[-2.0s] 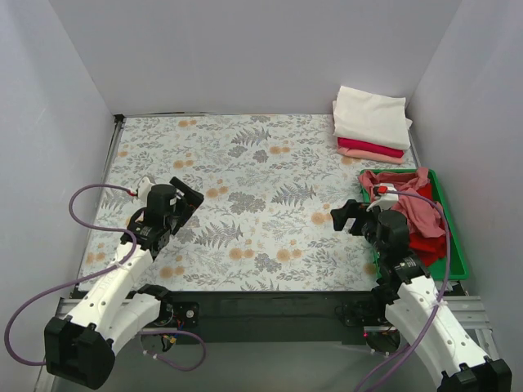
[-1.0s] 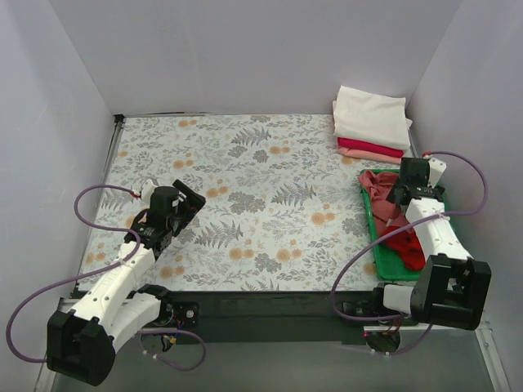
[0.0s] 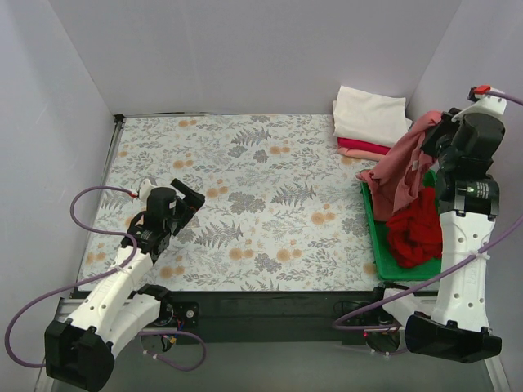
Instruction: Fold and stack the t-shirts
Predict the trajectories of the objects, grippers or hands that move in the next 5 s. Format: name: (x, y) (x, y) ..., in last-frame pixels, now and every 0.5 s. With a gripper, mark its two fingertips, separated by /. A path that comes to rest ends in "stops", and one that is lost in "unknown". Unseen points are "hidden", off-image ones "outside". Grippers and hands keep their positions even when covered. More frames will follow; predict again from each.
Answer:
salmon pink t-shirt: (402, 167) (333, 143) (255, 156) (253, 178) (257, 190) (258, 193) (258, 192) (257, 187) (257, 156) (257, 181) (250, 191)
robot's left gripper: (184, 216)/(202, 195) (185, 216)/(203, 195) (190, 214)/(207, 194) (192, 231)/(210, 210) (198, 204)/(217, 184) (223, 185)/(232, 178) (226, 180)/(227, 179) (213, 167)/(214, 166) (166, 125)/(167, 124) (100, 130)/(101, 130) (155, 123)/(162, 116)
robot's right gripper: (430, 129)/(430, 129) (338, 85)/(338, 85) (296, 96)/(296, 96) (326, 171)/(347, 172) (329, 171)/(351, 170) (331, 175)/(352, 173) (325, 166)/(344, 168) (330, 165)/(330, 165) (361, 125)/(361, 125) (404, 113)/(404, 113) (333, 119)/(333, 119)

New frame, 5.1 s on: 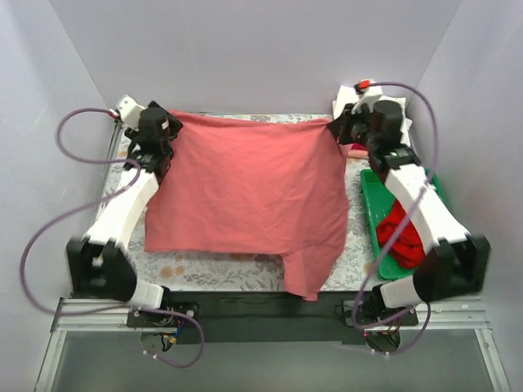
salmon pink t-shirt: (249, 192) (270, 176) (266, 176) (266, 176) (266, 176) (266, 177) (259, 181) (257, 182) (257, 182) (258, 171) (260, 150)
robot's left gripper: (155, 133)/(168, 118) (156, 170)/(173, 151) (156, 185)/(172, 164) (165, 187)/(175, 175) (172, 176)/(173, 175) (167, 188)/(168, 187) (156, 206)/(157, 205) (155, 209)/(156, 207) (155, 208)/(156, 207) (162, 188)/(163, 187) (151, 139)/(152, 137)
robot's right gripper: (329, 124)/(330, 124) (306, 152)/(328, 149) (311, 192)/(333, 189) (317, 204)/(339, 201) (320, 203)/(343, 201) (293, 231)/(313, 221) (290, 276)/(308, 264) (299, 283)/(314, 273) (305, 273)/(306, 273) (318, 218)/(318, 218) (334, 146)/(334, 146)

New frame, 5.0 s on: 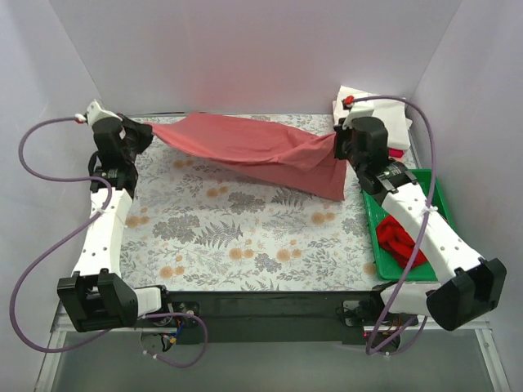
salmon pink t-shirt: (260, 150) (255, 133) (266, 156) (270, 203) (253, 230) (254, 224) (254, 223) (253, 226) stops
robot's left gripper: (147, 127)/(148, 125) (108, 69)/(109, 68) (48, 75)/(50, 74) (70, 80)/(71, 79) (163, 164)/(164, 163) (176, 155)/(177, 154) (175, 152)/(176, 151) (169, 162)/(170, 161) (164, 173)/(165, 172) (161, 179)/(163, 178) (152, 190)/(172, 171)
robot's right gripper: (337, 136)/(337, 136) (401, 82)/(401, 82) (499, 62)/(499, 62) (479, 57)/(479, 57) (340, 118)/(340, 118) (320, 129)/(320, 129) (322, 135)/(322, 135) (326, 167)/(326, 167) (331, 188)/(331, 188) (336, 198)/(336, 198) (328, 215)/(343, 213)

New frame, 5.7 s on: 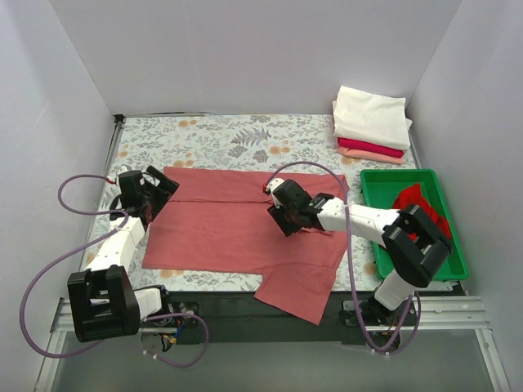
salmon pink t-shirt: (253, 229) (253, 229) (253, 229) (253, 229) (253, 229) (253, 229) (253, 229) (253, 218) (253, 200) (252, 195) (252, 195)
robot's left gripper: (161, 205)/(178, 184) (161, 206)/(177, 184) (160, 206)/(176, 184) (160, 206)/(176, 185) (160, 206)/(176, 185) (161, 206)/(177, 185) (168, 198)/(184, 178) (174, 186)/(187, 165) (169, 169)/(181, 148) (165, 183)/(178, 161) (169, 229)/(180, 203)
robot's right gripper: (284, 229)/(293, 221) (294, 219)/(299, 216) (296, 218)/(296, 218) (286, 221)/(286, 221) (281, 220)/(281, 220) (281, 221)/(295, 215) (306, 203)/(327, 201) (310, 184)/(332, 184) (302, 156)/(322, 154) (302, 152)/(324, 144) (320, 194)/(345, 195)

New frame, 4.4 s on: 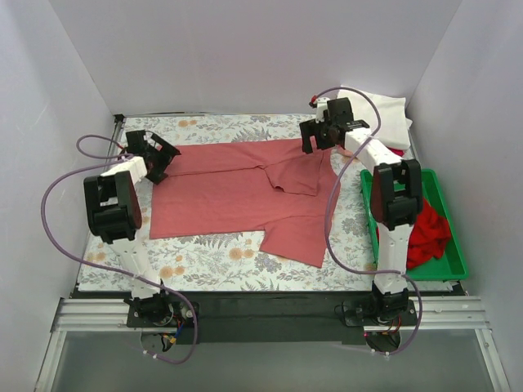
robot's left gripper: (166, 175)/(179, 154) (168, 220)/(179, 195) (160, 248)/(169, 221) (156, 235)/(160, 222) (160, 230)/(160, 228) (160, 228)/(161, 227) (160, 227)/(161, 226) (160, 227)/(160, 226) (159, 227)/(159, 226) (156, 231)/(156, 229) (160, 221)/(161, 219)
robot's right gripper: (303, 150)/(323, 143) (318, 189)/(343, 188) (321, 191)/(345, 194) (320, 192)/(343, 194) (316, 197)/(338, 197) (293, 255)/(312, 245) (304, 268)/(319, 260) (312, 267)/(327, 259) (316, 262)/(316, 262) (310, 283)/(310, 283) (311, 235)/(311, 235)

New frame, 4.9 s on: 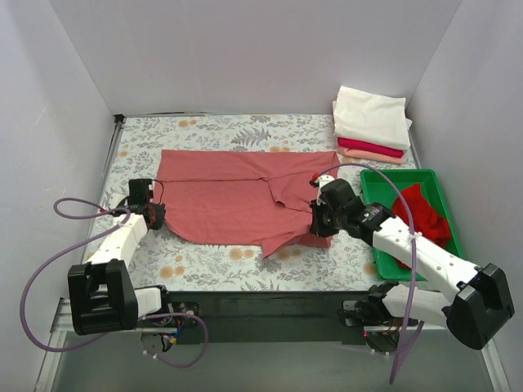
salmon pink t-shirt: (251, 199) (251, 189) (250, 185) (248, 181) (248, 181) (248, 181) (248, 181) (248, 181) (248, 181) (248, 182) (249, 196)
robot's left gripper: (161, 218)/(161, 217) (160, 199)/(160, 198) (158, 189)/(158, 188) (157, 190)/(157, 188) (149, 188)/(158, 166) (170, 187)/(183, 165) (177, 198)/(193, 177) (175, 201)/(191, 180) (173, 180)/(190, 160) (182, 179)/(199, 161) (226, 241)/(246, 223)
robot's right gripper: (312, 230)/(312, 230) (314, 193)/(314, 193) (318, 172)/(318, 172) (315, 154)/(315, 154) (303, 147)/(316, 145) (282, 186)/(301, 183) (269, 189)/(285, 187) (252, 152)/(267, 151) (271, 162)/(290, 160) (286, 180)/(306, 183) (262, 143)/(279, 145)

